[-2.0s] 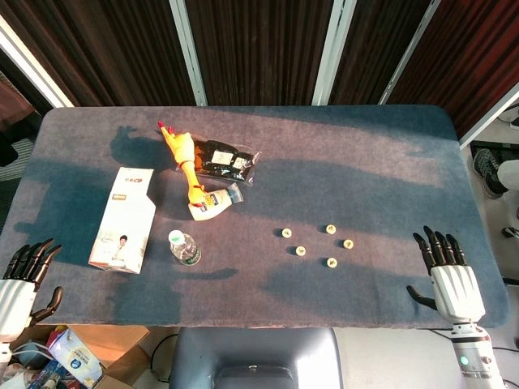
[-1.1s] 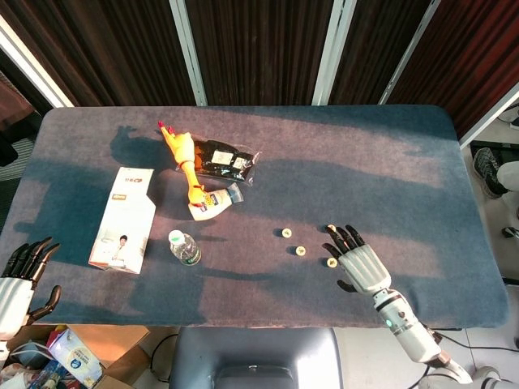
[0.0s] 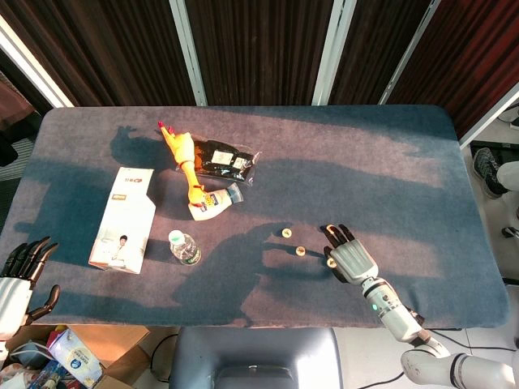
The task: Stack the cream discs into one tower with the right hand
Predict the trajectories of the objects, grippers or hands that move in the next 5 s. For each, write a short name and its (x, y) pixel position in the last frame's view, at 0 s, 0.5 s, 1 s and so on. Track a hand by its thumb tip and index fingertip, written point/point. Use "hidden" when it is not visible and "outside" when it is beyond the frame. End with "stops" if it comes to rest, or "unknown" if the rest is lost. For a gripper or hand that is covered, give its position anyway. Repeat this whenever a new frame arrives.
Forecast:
cream disc: (332, 263) (333, 259) (350, 239) (349, 241) (349, 242) (349, 242) (349, 242) (349, 242) hidden (349, 242) (349, 242)
cream disc: (300, 251) (300, 251) (300, 251) (300, 251) (300, 251) (300, 251) (300, 251) (300, 251) (317, 242) (345, 238) (351, 240)
right robot hand: (332, 268)/(328, 256) (335, 264)/(330, 252) (350, 246)/(347, 233) (349, 248)/(347, 235) (345, 249)/(341, 232) (321, 254)/(314, 236) (305, 257)/(298, 242) (302, 256)/(297, 244) (319, 248)/(315, 236) (348, 245)/(344, 232) (352, 246)/(347, 231)

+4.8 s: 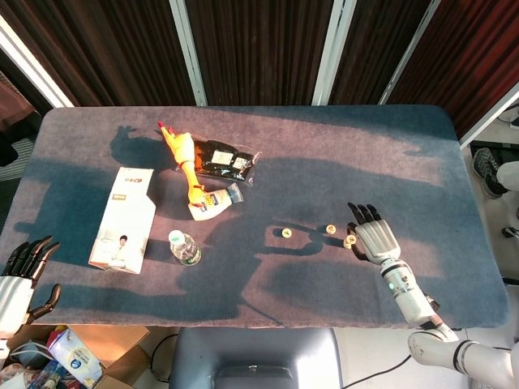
cream disc: (286, 233) (286, 233) (286, 233) (286, 233) (287, 233) (289, 234) (322, 239) (351, 240) stops
right robot hand: (353, 246)/(349, 233) (352, 246)/(345, 228) (321, 240)/(314, 222) (298, 238)/(292, 223) (290, 239)/(285, 226) (291, 240)/(287, 227) (324, 245)/(320, 232) (352, 247)/(348, 234) (355, 246)/(350, 233) (354, 246)/(348, 230) (348, 237)/(341, 218)

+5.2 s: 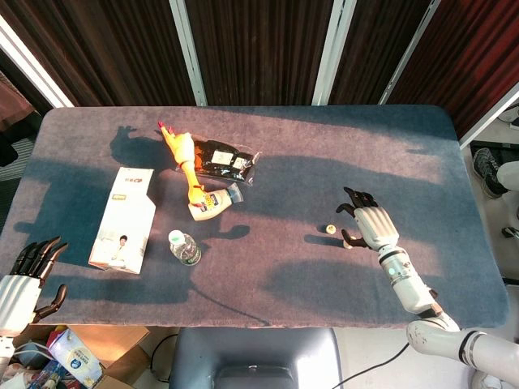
cream disc: (331, 229) (331, 229) (331, 229) (331, 229) (331, 230) (326, 230) (343, 240) (362, 240) (359, 239) (353, 239) (352, 238)
right robot hand: (343, 231)/(337, 211) (333, 231)/(327, 212) (333, 234)/(328, 218) (332, 236)/(328, 222) (332, 236)/(329, 224) (327, 236)/(325, 223) (345, 247)/(342, 233) (363, 247)/(360, 233) (359, 245)/(357, 232) (354, 246)/(351, 231) (362, 249)/(355, 223)

